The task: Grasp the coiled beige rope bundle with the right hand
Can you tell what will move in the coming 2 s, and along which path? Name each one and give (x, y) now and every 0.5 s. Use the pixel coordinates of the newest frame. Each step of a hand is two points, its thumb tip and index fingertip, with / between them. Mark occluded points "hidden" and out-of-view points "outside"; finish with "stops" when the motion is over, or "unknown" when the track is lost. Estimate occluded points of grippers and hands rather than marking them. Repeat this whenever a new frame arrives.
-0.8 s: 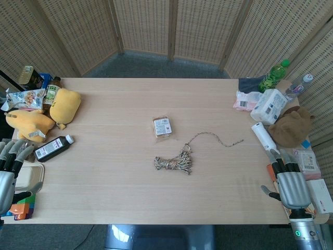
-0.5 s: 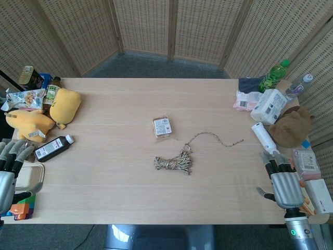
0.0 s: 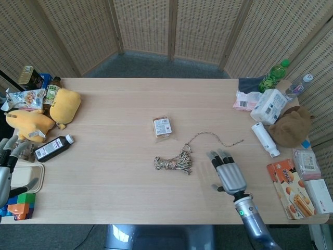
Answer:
right robot hand: (213, 186)/(208, 153) (187, 181)/(181, 150) (179, 177)/(175, 147) (177, 173)/(175, 154) (173, 166)/(171, 151)

